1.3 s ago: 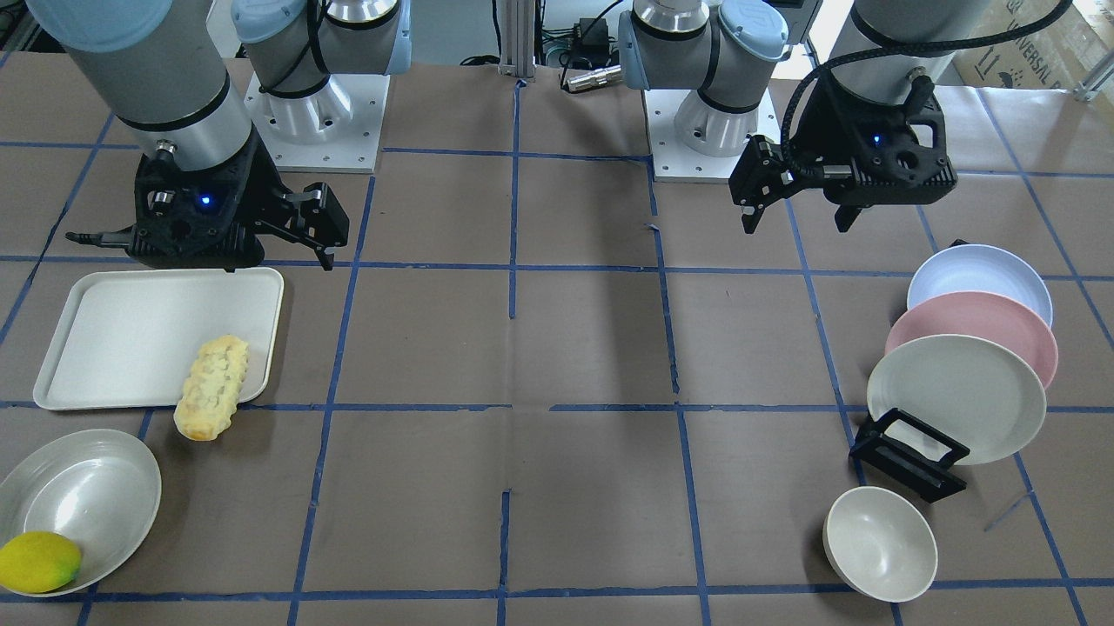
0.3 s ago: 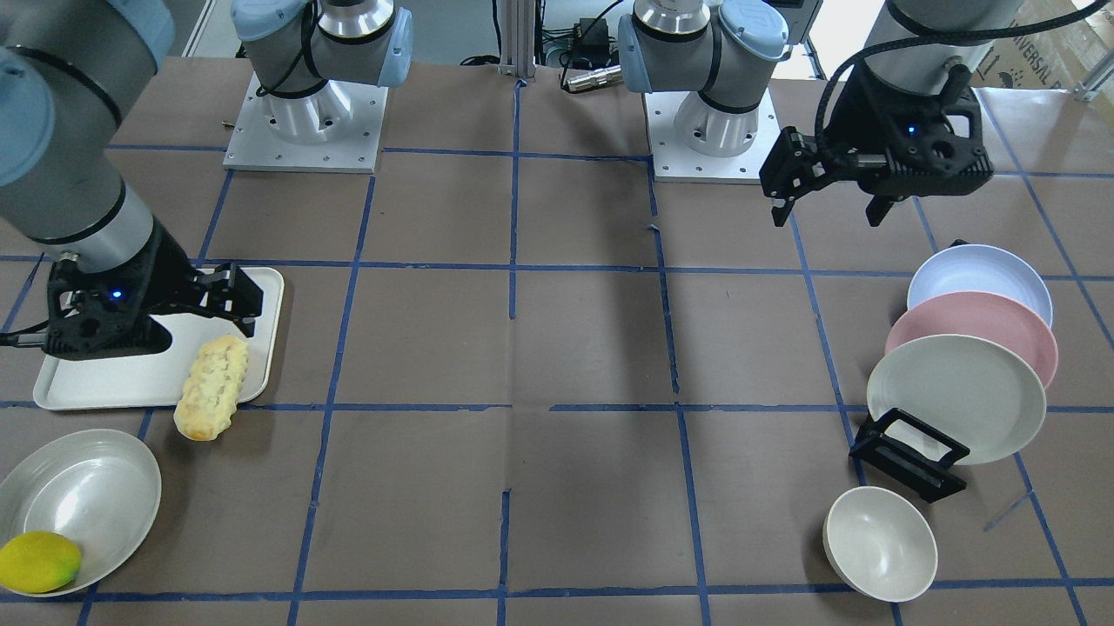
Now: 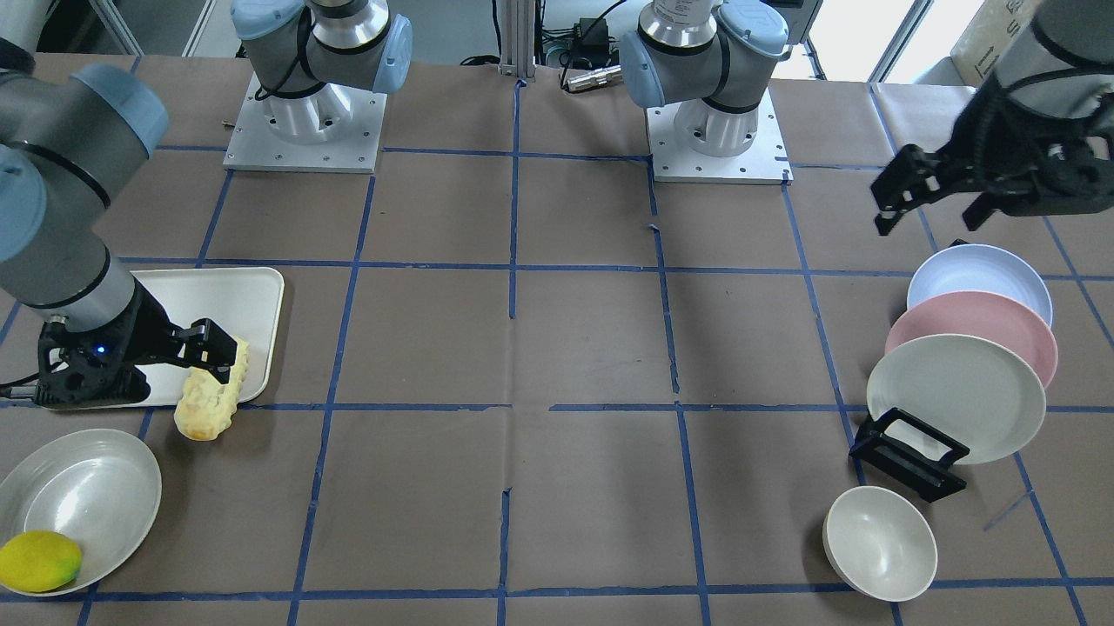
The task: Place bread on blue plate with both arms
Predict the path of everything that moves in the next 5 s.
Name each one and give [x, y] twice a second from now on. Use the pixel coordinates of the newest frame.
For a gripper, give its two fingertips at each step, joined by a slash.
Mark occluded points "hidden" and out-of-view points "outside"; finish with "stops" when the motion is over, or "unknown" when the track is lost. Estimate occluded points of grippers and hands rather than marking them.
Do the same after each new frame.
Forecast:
yellow bread loaf: [212, 388] [212, 388] [212, 388] [212, 388] [221, 346] [230, 299] [285, 247] [332, 217] [343, 214] [353, 211] [317, 219]
blue plate: [980, 301] [980, 301] [980, 301] [980, 301] [980, 301] [980, 301] [976, 299] [974, 278] [977, 240] [980, 202] [930, 216]
robot's left gripper: [963, 225]/[882, 230] [1078, 232]/[1016, 238] [1097, 264]/[1048, 261] [1083, 304]/[1037, 296] [1079, 322]/[1033, 315] [1058, 325]/[1027, 320] [1041, 322]/[1023, 320] [1034, 319]/[1031, 318] [1056, 290]/[1053, 289] [1056, 208]/[1053, 207] [1016, 186]/[1012, 185]
robot's right gripper: [224, 374]/[146, 381] [227, 403]/[155, 411] [236, 403]/[168, 409] [243, 395]/[180, 401] [209, 397]/[195, 398] [203, 336]/[194, 336] [307, 246]/[299, 246] [351, 222]/[342, 222] [351, 224]/[342, 224] [353, 225]/[344, 225] [315, 236]/[306, 236]

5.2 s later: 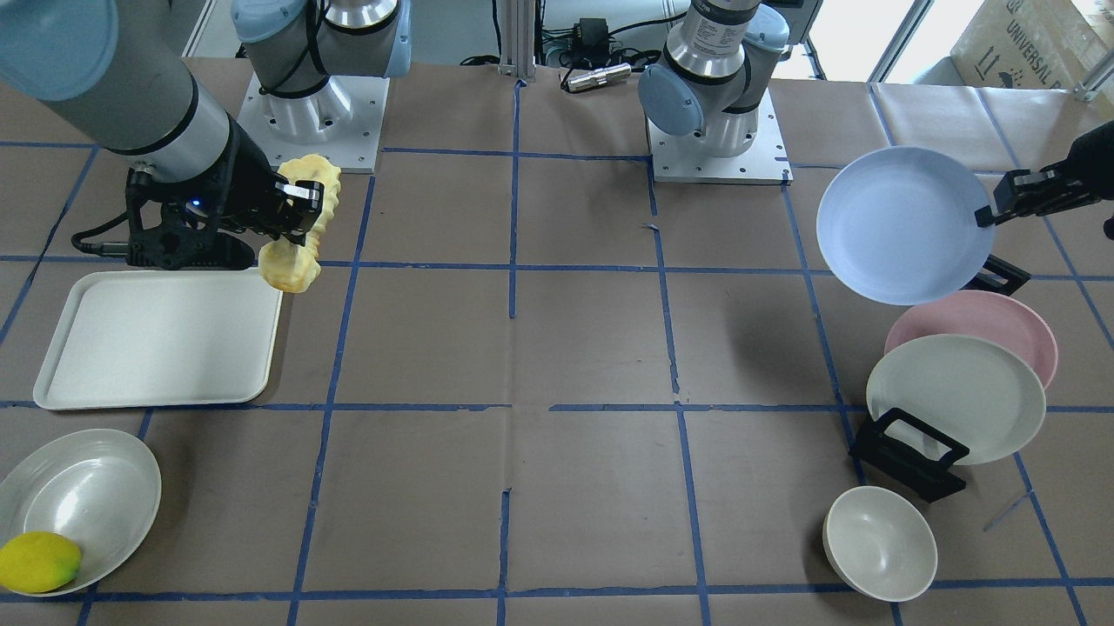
yellow bread loaf: [299, 223] [298, 226] [298, 230] [298, 231] [298, 234] [350, 261] [440, 353] [511, 428] [505, 439] [500, 450] [500, 450]
blue plate: [905, 224] [772, 303] [640, 382] [548, 423] [519, 435] stops
robot's left gripper: [982, 222]/[979, 222] [854, 319]/[850, 319] [715, 375]/[712, 375] [618, 417]/[614, 417] [603, 420]/[585, 421] [761, 360]/[700, 369] [833, 247]/[759, 255] [808, 243]/[727, 244] [850, 218]/[769, 225] [851, 213]/[770, 220] [850, 207]/[770, 214]
robot's right gripper: [302, 239]/[293, 239] [300, 241]/[289, 241] [300, 244]/[289, 244] [301, 246]/[289, 246] [301, 249]/[290, 250] [362, 271]/[351, 272] [505, 386]/[496, 388] [517, 441]/[506, 442] [520, 453]/[495, 457] [514, 453]/[438, 463] [312, 364]/[220, 371]

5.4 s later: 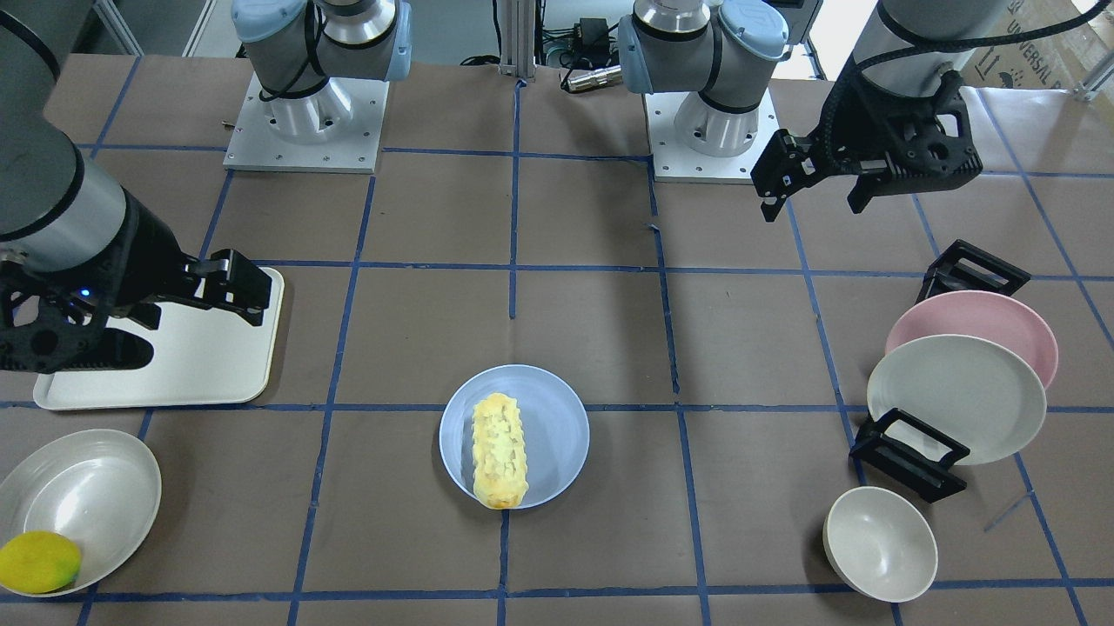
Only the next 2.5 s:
robot's left gripper: [849, 209]/[769, 217] [849, 209]/[770, 217] [844, 210]/[764, 218] [824, 209]/[744, 213] stops
robot's right gripper: [250, 278]/[158, 278] [278, 216]/[189, 212] [321, 206]/[234, 197] [334, 209]/[251, 199] stops

